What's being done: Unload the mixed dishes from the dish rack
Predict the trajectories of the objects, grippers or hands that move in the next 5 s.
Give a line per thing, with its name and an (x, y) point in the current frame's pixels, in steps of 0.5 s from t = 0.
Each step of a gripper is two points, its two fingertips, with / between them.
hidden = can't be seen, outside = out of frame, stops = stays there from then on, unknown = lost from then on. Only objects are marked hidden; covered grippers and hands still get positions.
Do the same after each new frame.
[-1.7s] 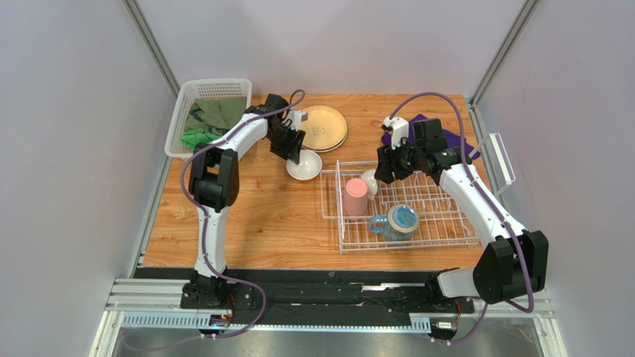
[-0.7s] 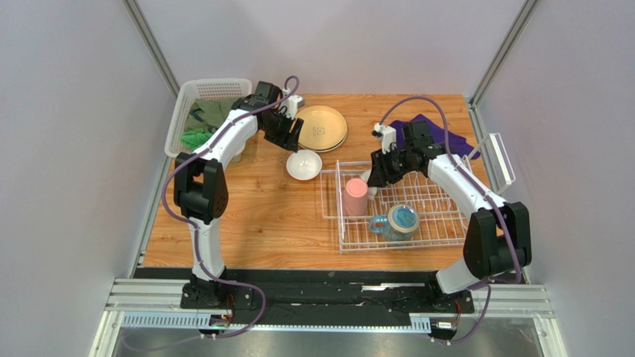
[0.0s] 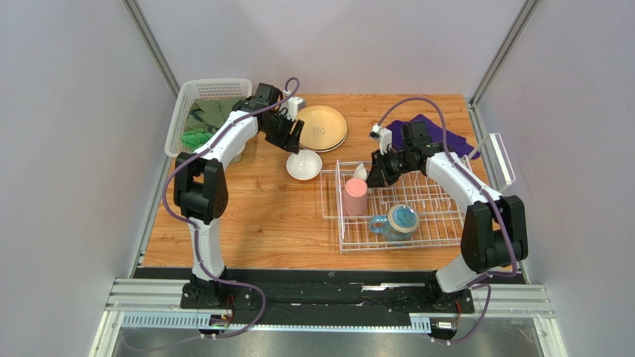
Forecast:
small patterned bowl: (363, 177) (370, 163) (376, 151) (367, 150) hidden hidden hidden hidden hidden (316, 149) (308, 149)
robot's left gripper: (286, 146)/(299, 152) (286, 145)/(298, 151) (287, 140)/(299, 147) (293, 118)/(306, 126) (301, 120)/(313, 131) (311, 134)/(321, 145) (311, 159)/(320, 170) (317, 163)/(318, 165) (318, 161)/(318, 161) (310, 150)/(310, 150) (295, 140)/(295, 140)
robot's right gripper: (366, 185)/(367, 185) (372, 174)/(372, 174) (376, 161)/(376, 161) (368, 161)/(368, 160) (345, 180)/(345, 179) (330, 189)/(330, 188) (330, 188)/(330, 188) (329, 187)/(330, 187) (328, 190)/(330, 179) (325, 190)/(329, 170) (337, 176)/(345, 156)

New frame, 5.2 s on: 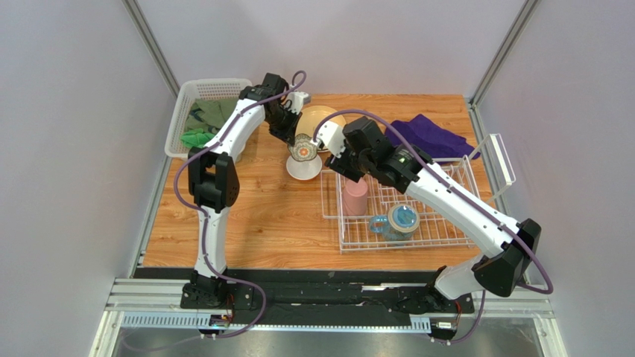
small patterned bowl: (304, 148) (305, 159) (305, 161) stops
pink cup: (355, 197) (355, 197) (355, 197) (355, 197) (355, 197) (355, 197) (355, 197) (355, 197) (355, 197) (355, 197) (361, 184)
robot's left gripper: (294, 145)/(294, 145) (294, 155)/(294, 155) (295, 157)/(295, 157) (294, 158)/(295, 158) (292, 157)/(296, 159) (291, 155)/(296, 158) (288, 147)/(294, 150) (284, 137)/(293, 142) (281, 139)/(294, 147) stops
robot's right gripper: (348, 166)/(358, 147) (355, 169)/(366, 151) (357, 174)/(368, 157) (358, 178)/(369, 160) (360, 178)/(371, 160) (359, 180)/(371, 161) (357, 186)/(371, 164) (353, 200)/(368, 173) (352, 206)/(366, 180) (351, 201)/(360, 184) (353, 193)/(363, 175)

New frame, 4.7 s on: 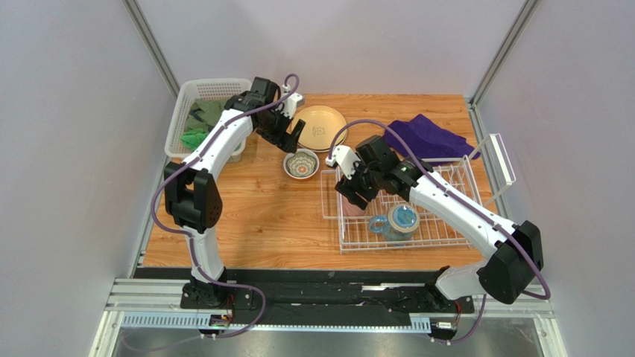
pink cup: (355, 197) (366, 172) (376, 148) (368, 142) (359, 141) (357, 142) (353, 147) (352, 150) (350, 146) (342, 132) (307, 102)
robot's left gripper: (277, 140)/(296, 151) (280, 137)/(298, 150) (287, 126)/(303, 143) (300, 127)/(314, 147) (313, 127)/(325, 149) (323, 128)/(332, 151) (331, 134)/(336, 149) (336, 145)/(336, 145) (335, 147)/(335, 147) (326, 139)/(326, 139) (288, 94)/(288, 94)
robot's right gripper: (351, 201)/(361, 183) (355, 184)/(366, 165) (381, 148)/(398, 135) (383, 137)/(394, 132) (379, 134)/(381, 130) (378, 133)/(379, 130) (373, 139)/(373, 135) (371, 142)/(371, 138) (369, 148)/(371, 144) stops

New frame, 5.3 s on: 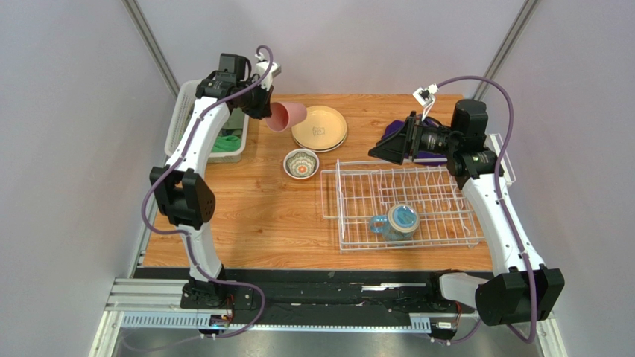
pink cup: (285, 116) (272, 136) (265, 139) (267, 144) (266, 145) (266, 146) (267, 147) (269, 149) (272, 150) (275, 150) (278, 151)
robot's left gripper: (270, 114)/(270, 114) (260, 133)/(260, 133) (254, 134)/(254, 134) (255, 139)/(255, 139) (255, 138)/(257, 140) (253, 133)/(260, 139) (255, 128)/(263, 137) (262, 130)/(270, 139) (266, 128)/(275, 136) (266, 131)/(275, 139) (268, 141)/(275, 147)

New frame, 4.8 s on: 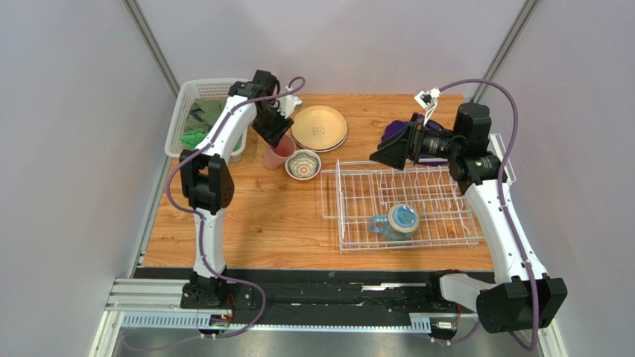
robot's left gripper: (267, 139)/(276, 147) (270, 138)/(272, 140) (269, 131)/(271, 133) (270, 137)/(273, 140) (270, 132)/(277, 139) (265, 127)/(282, 140) (265, 136)/(281, 151) (262, 138)/(278, 155) (263, 145)/(278, 162) stops
robot's right gripper: (370, 155)/(378, 146) (371, 156)/(378, 146) (371, 156)/(378, 146) (371, 158)/(380, 148) (382, 167)/(401, 155) (395, 194)/(415, 175) (384, 213)/(393, 183) (380, 221)/(383, 194) (376, 227)/(379, 203) (374, 219)/(375, 211) (376, 219)/(377, 214)

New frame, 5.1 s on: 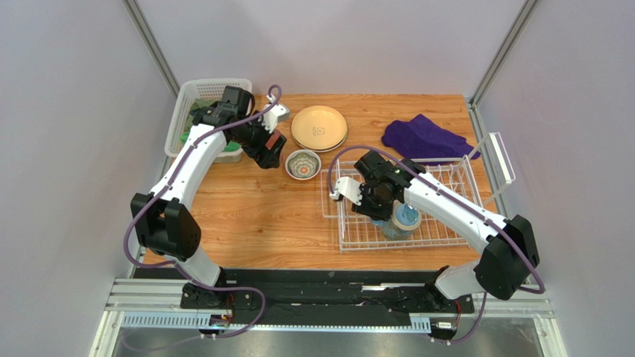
blue mug: (399, 221) (395, 212) (390, 206) (386, 201) (380, 194) (373, 182) (369, 178) stops
robot's left gripper: (263, 149)/(278, 165) (264, 149)/(279, 166) (270, 147)/(284, 164) (274, 149)/(287, 166) (295, 160)/(300, 176) (324, 167)/(321, 186) (337, 165)/(333, 180) (351, 174)/(346, 185) (354, 179)/(353, 181) (353, 183)/(353, 183) (351, 187)/(351, 187)
robot's right gripper: (376, 218)/(377, 213) (375, 208)/(376, 203) (375, 204)/(376, 198) (374, 197)/(375, 191) (370, 188)/(372, 183) (364, 174)/(366, 169) (361, 170)/(364, 164) (361, 168)/(364, 163) (362, 166)/(365, 160) (365, 167)/(368, 161) (361, 164)/(370, 150)

